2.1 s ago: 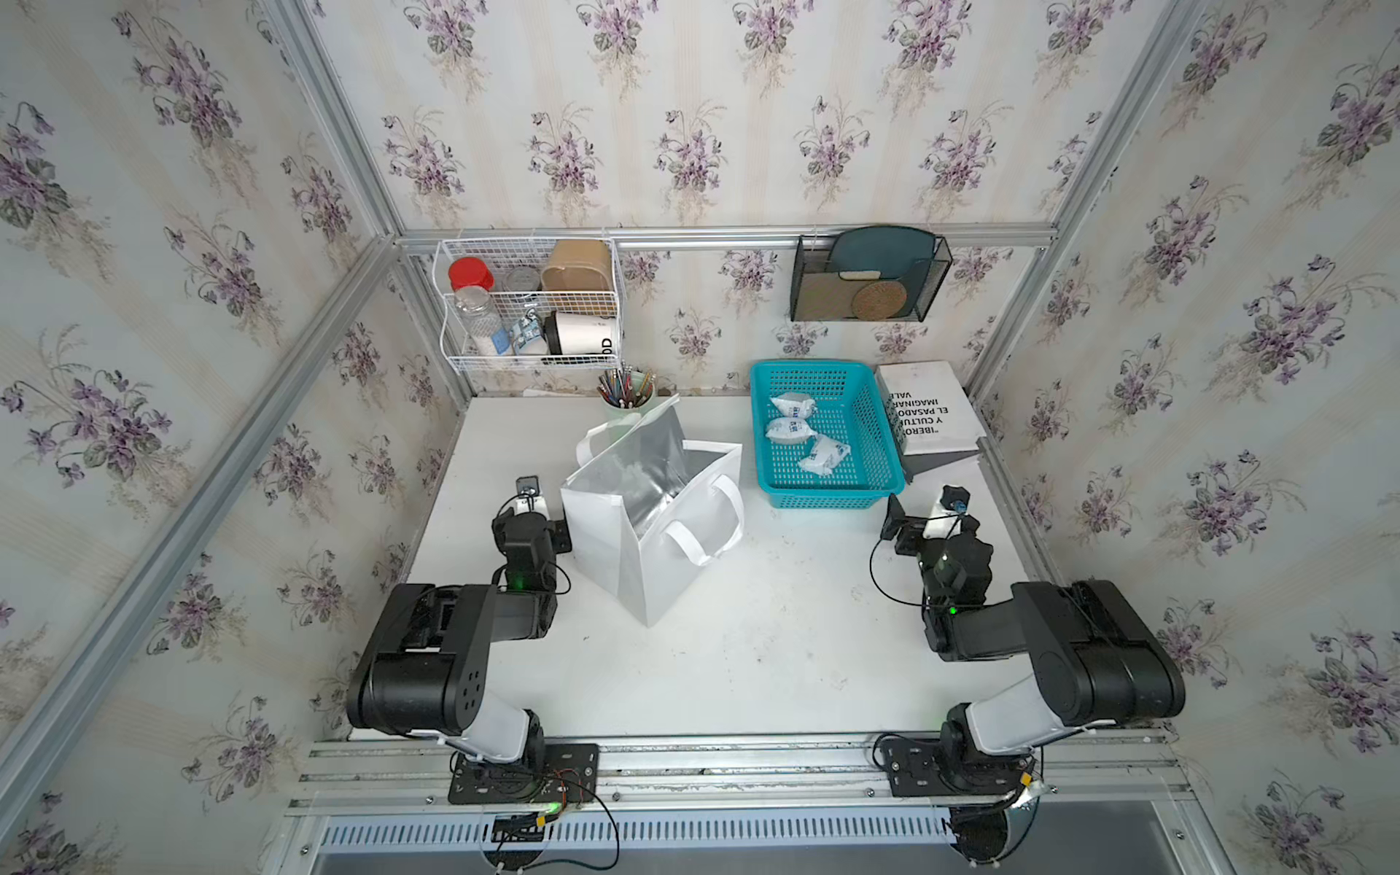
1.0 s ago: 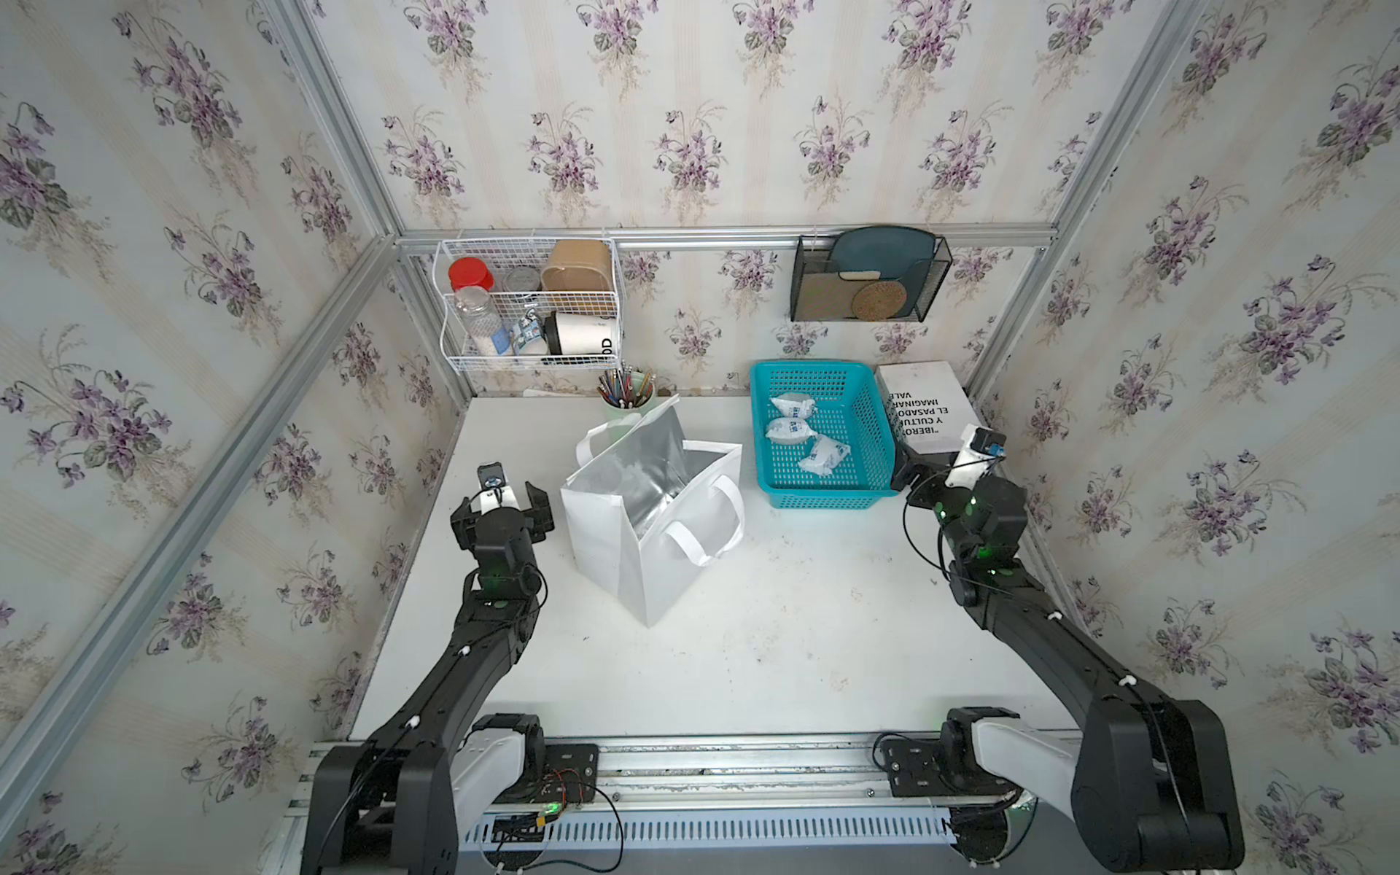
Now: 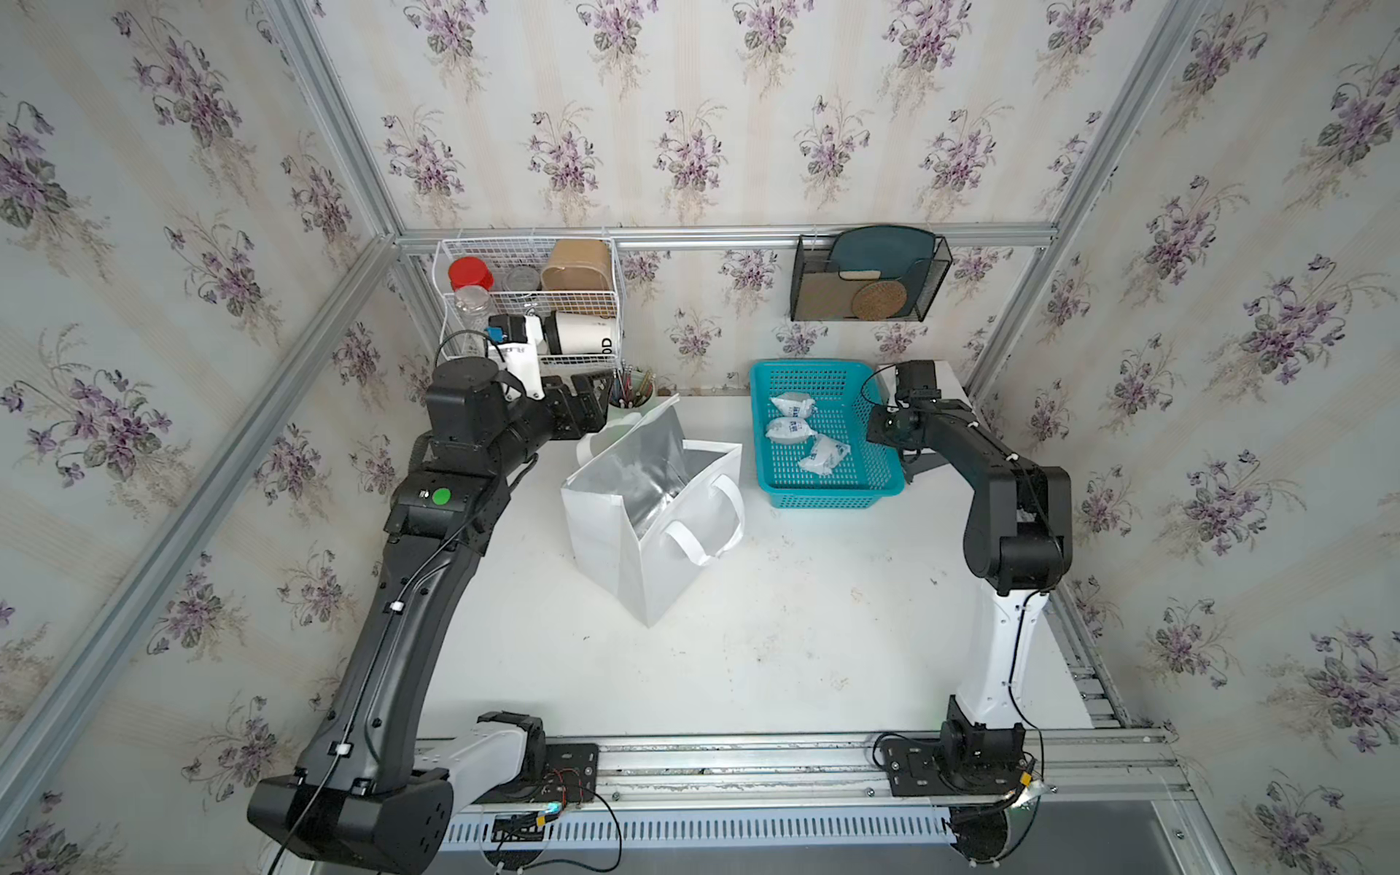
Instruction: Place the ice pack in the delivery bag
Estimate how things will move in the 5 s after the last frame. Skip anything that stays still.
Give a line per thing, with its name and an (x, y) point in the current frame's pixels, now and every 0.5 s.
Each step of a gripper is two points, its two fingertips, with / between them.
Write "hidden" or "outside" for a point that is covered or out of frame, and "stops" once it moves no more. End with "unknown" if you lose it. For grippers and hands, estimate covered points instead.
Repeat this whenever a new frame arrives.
teal plastic basket: (827, 433) (823, 466) (822, 477) stops
white ice pack: (825, 455) (825, 490) (821, 500) (816, 504) (813, 502) (791, 466) (681, 411) (663, 444) (666, 444) (669, 455) hidden
white ice pack: (790, 429) (791, 458) (791, 466) (789, 470) (787, 471) (787, 466) hidden hidden hidden hidden (790, 468)
white ice pack: (794, 405) (803, 434) (804, 442) (802, 446) (801, 448) (801, 446) hidden hidden hidden hidden hidden
white adhesive backing strip: (623, 437) (623, 437) hidden hidden hidden hidden (623, 438) (620, 439) (633, 439) (651, 438) (665, 439)
robot's left gripper: (561, 378)/(610, 375) (588, 376)/(634, 376) (663, 360)/(707, 374) (711, 406)/(754, 425) (707, 405)/(750, 425) (671, 395)/(719, 415) (548, 369)/(617, 378) (518, 512)/(576, 516) (572, 506)/(606, 518) (609, 500)/(609, 500) (615, 513)/(616, 514)
robot's right gripper: (871, 429)/(892, 434) (883, 486)/(889, 488) (893, 486)/(926, 496) (817, 481)/(845, 506) (801, 498)/(825, 523) (811, 430)/(826, 442) (665, 423)/(681, 417) (663, 462)/(680, 453) (669, 465)/(685, 453) (682, 471)/(698, 460) (674, 464)/(702, 446)

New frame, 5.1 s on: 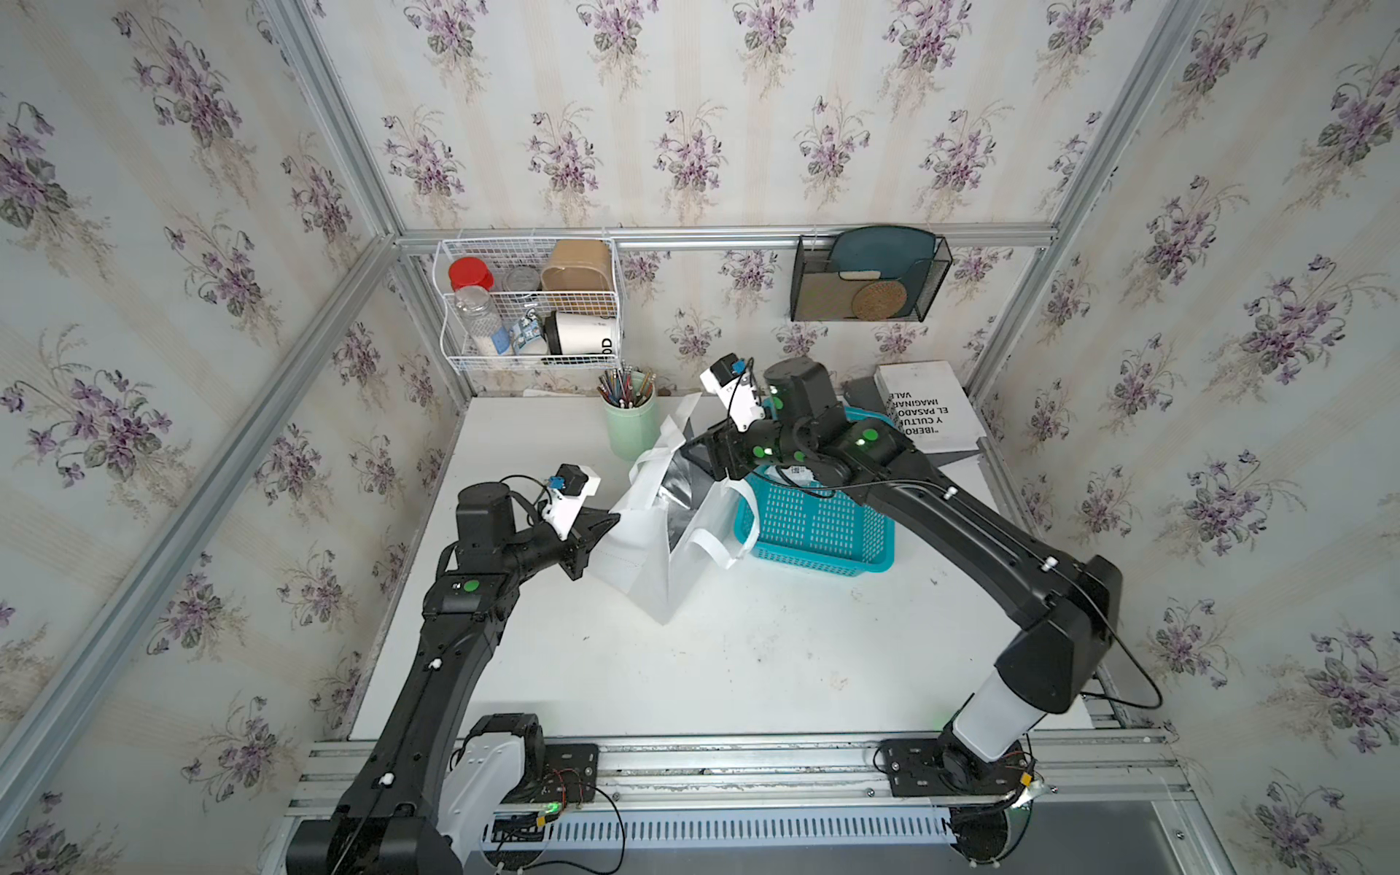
white ice pack: (790, 468) (789, 468) (788, 468) (798, 460) (764, 442) (709, 447) (687, 475) hidden hidden hidden hidden
robot's right gripper: (684, 448)/(712, 431) (796, 457)/(827, 476) (788, 454)/(803, 489) (801, 456)/(809, 474) (819, 391)/(832, 405) (720, 450)/(740, 448) (710, 451)/(750, 438) (780, 439)/(816, 439) (781, 450)/(817, 441) (782, 458)/(807, 452) (807, 461)/(827, 456)

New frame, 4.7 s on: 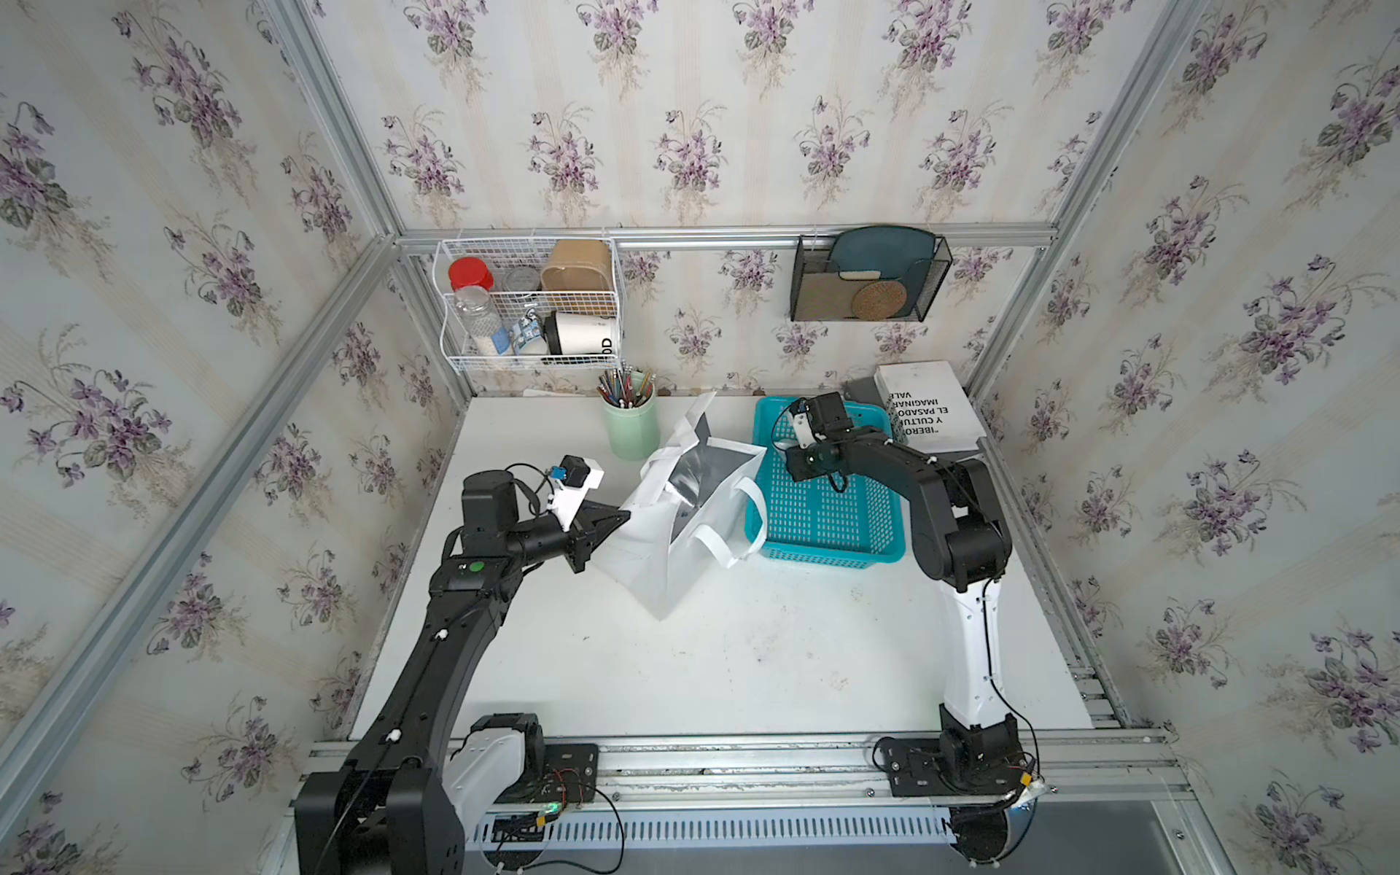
white insulated delivery bag: (678, 512) (678, 510) (676, 508) (679, 507) (682, 506) (678, 507) (677, 509) (687, 521) (686, 541) stops
white ice pack: (794, 446) (825, 427) (737, 444) hidden hidden hidden hidden hidden hidden hidden hidden
white adhesive backing strip: (682, 435) (685, 429) (683, 429) (684, 430) (690, 431) (690, 432) (688, 438) (684, 443) (678, 464) stops
robot's left gripper: (629, 514)/(629, 515) (629, 506)/(630, 507) (629, 501)/(629, 502) (629, 503)/(630, 504) (629, 507)/(630, 508) (629, 512)/(630, 513) (624, 511)/(624, 511) (611, 505)/(612, 506) (606, 507)/(616, 521) (541, 454)/(577, 482) (686, 385)/(706, 428)
robot's right gripper: (789, 466)/(809, 461) (817, 443)/(838, 438) (713, 465)/(728, 449) (697, 507)/(720, 476) (764, 470)/(808, 434) (763, 464)/(780, 425) (735, 483)/(736, 468) (757, 522)/(757, 521) (759, 522)/(760, 521) (757, 519)/(761, 513) (775, 516)/(789, 492)

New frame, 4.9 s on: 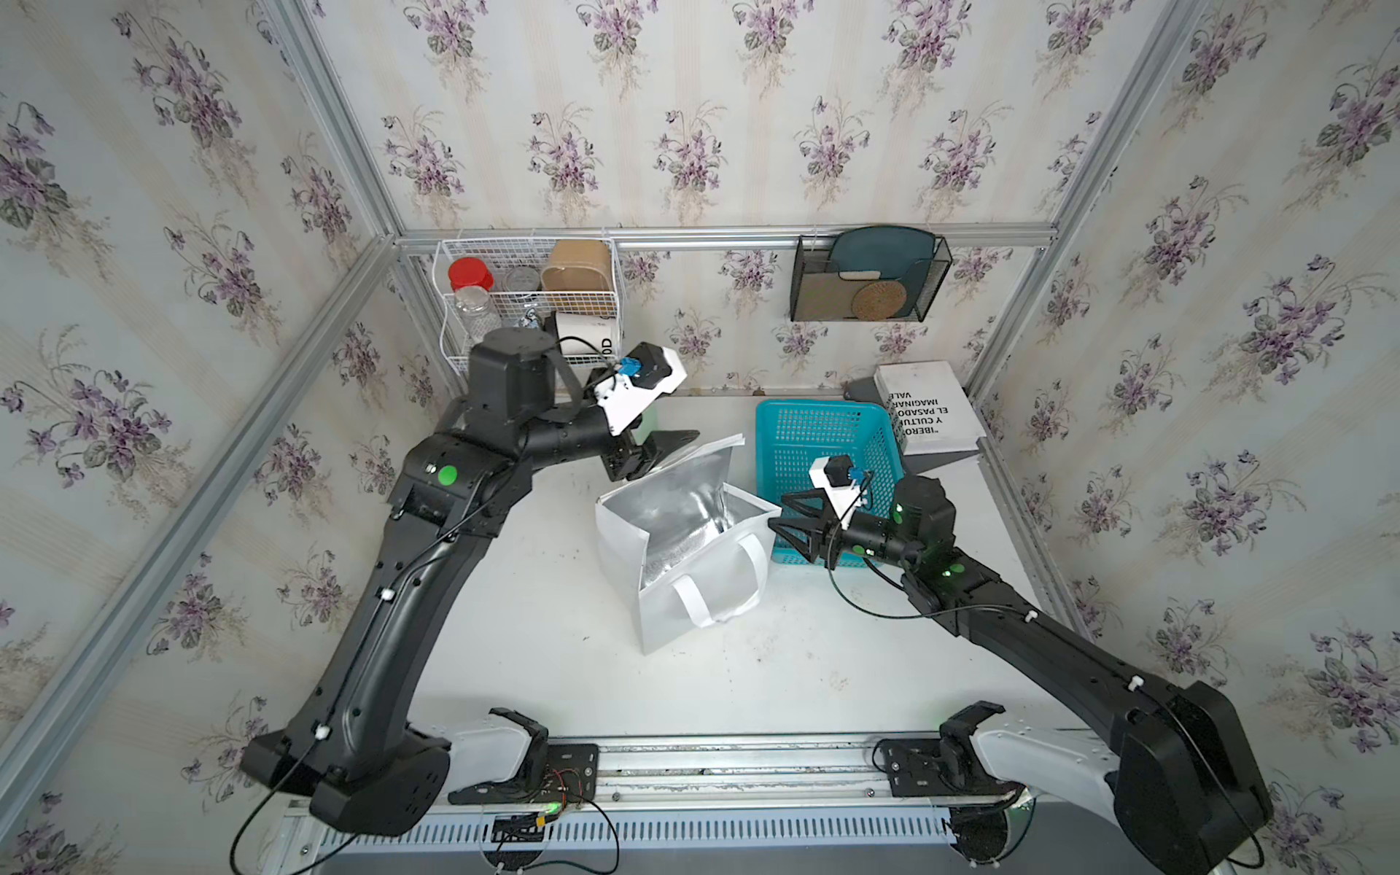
robot's left gripper: (673, 386)/(694, 430) (711, 383)/(734, 417) (719, 418)/(736, 441) (722, 434)/(731, 445) (727, 441)/(728, 442) stops
robot's right gripper: (770, 521)/(782, 498) (786, 469)/(804, 449) (772, 457)/(784, 438) (772, 454)/(783, 436) (766, 446)/(775, 430) (749, 448)/(756, 433) (745, 442)/(746, 442) (745, 453)/(746, 452) (748, 448)/(759, 436) (752, 452)/(762, 441) (740, 452)/(747, 442)

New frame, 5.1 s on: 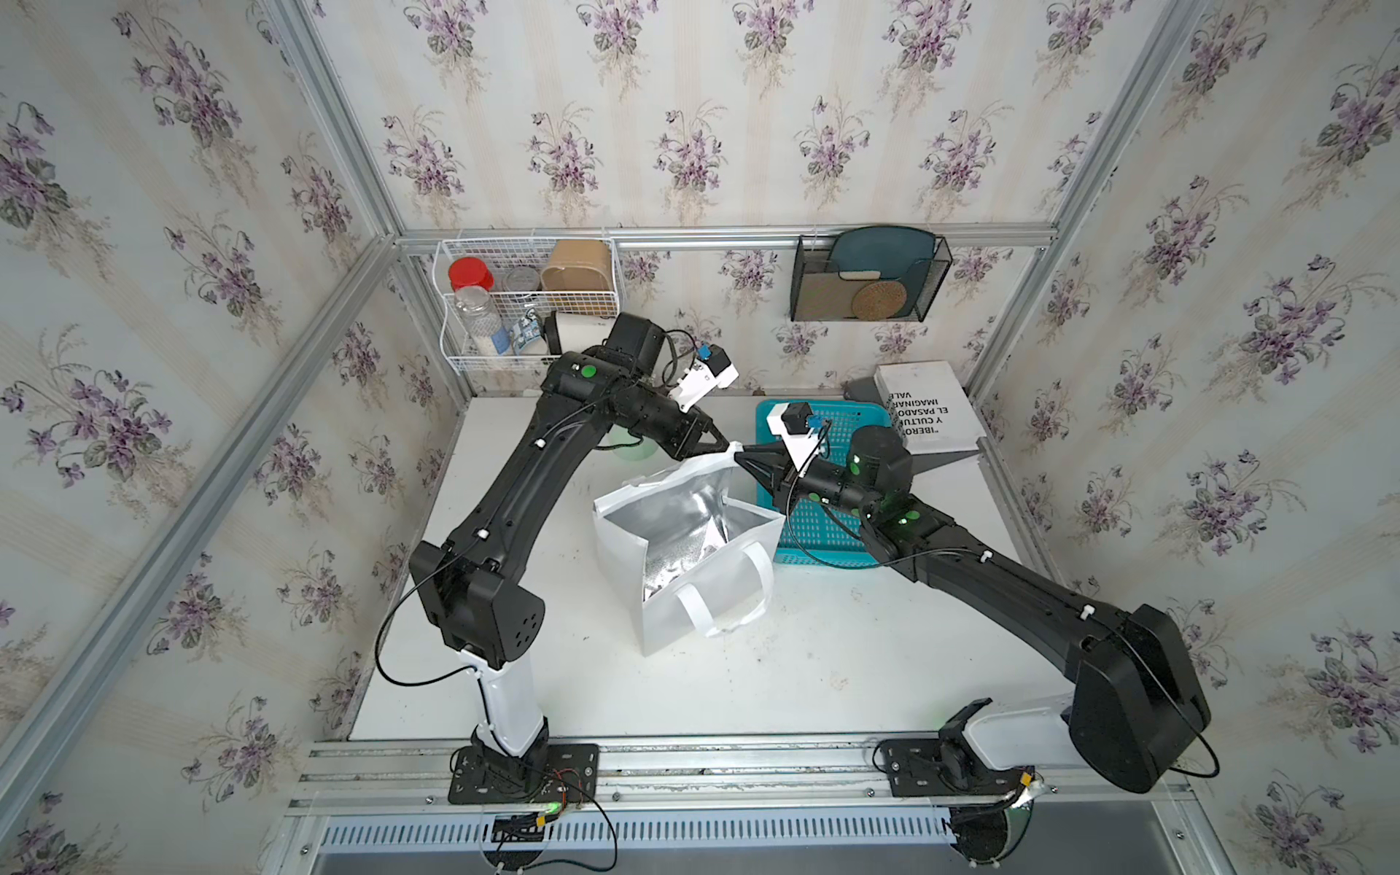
robot's right gripper: (736, 454)/(740, 449) (739, 453)/(750, 440) (744, 452)/(752, 442) (744, 452)/(745, 451) (747, 455)/(748, 454) (741, 465)/(741, 464) (746, 457)/(756, 446) (748, 457)/(749, 455) (722, 475)/(723, 474) (720, 497)/(720, 496) (763, 471)/(783, 450)

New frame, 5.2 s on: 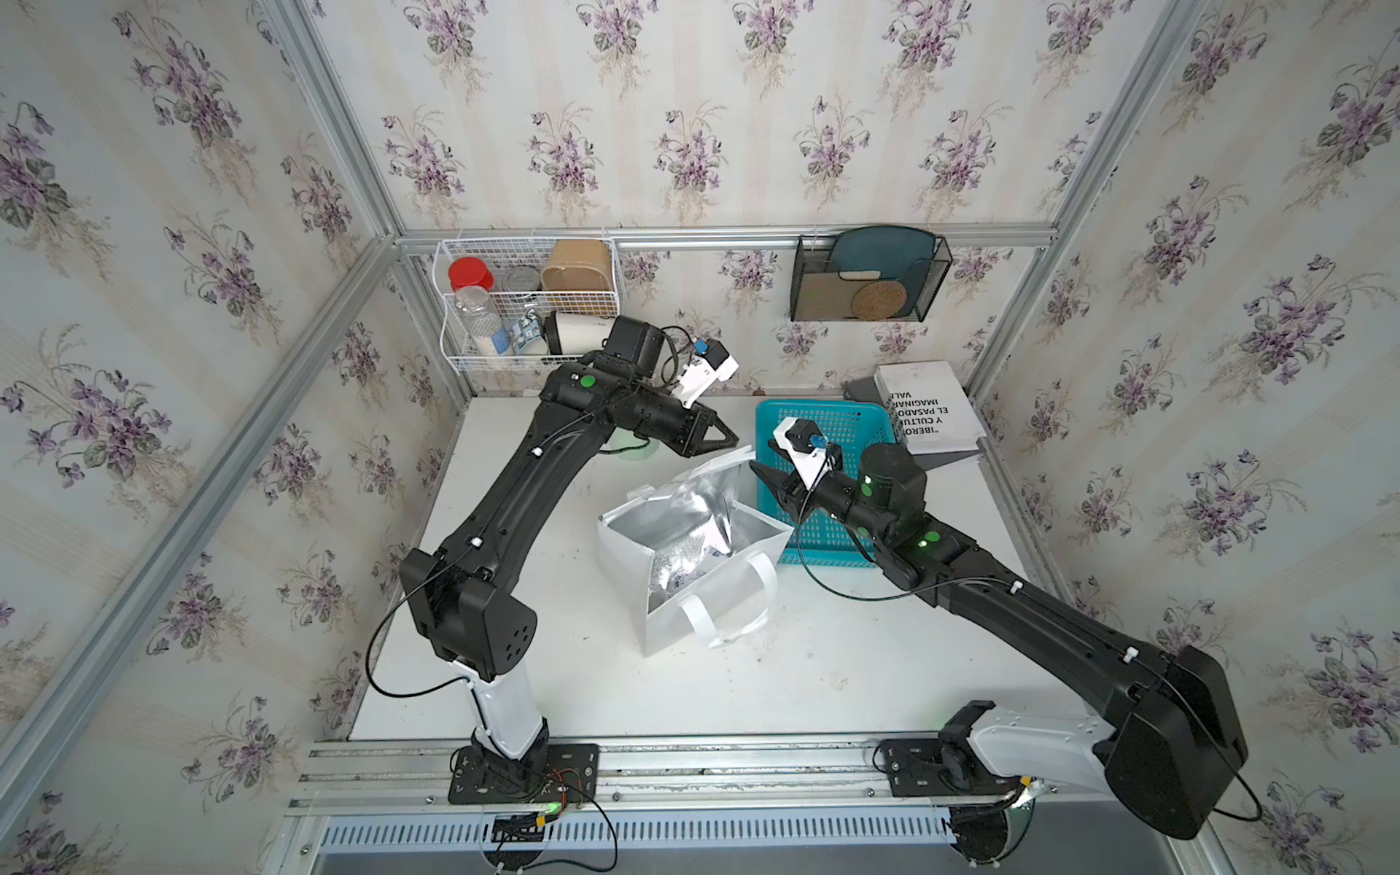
white adhesive backing strip: (678, 481) (677, 481) (673, 482) (671, 486) (668, 488) (658, 491) (639, 506) (585, 548) (558, 568) (507, 526) (658, 457)
robot's left gripper: (736, 441)/(736, 441) (734, 442)/(735, 443) (730, 440)/(742, 449) (730, 440)/(741, 448) (732, 444)/(742, 452) (733, 449)/(742, 457) (734, 448)/(743, 455) (714, 423)/(726, 429) (600, 361)/(622, 364) (506, 416)/(532, 407) (537, 408)/(561, 404)
robot's right gripper: (752, 462)/(770, 443) (749, 451)/(749, 450) (749, 459)/(750, 458) (736, 471)/(736, 470) (723, 481)/(724, 480) (700, 494)/(701, 493) (646, 523)/(646, 522) (559, 579)/(559, 577) (531, 589)/(531, 587) (486, 520)/(486, 518) (751, 398)/(752, 396)

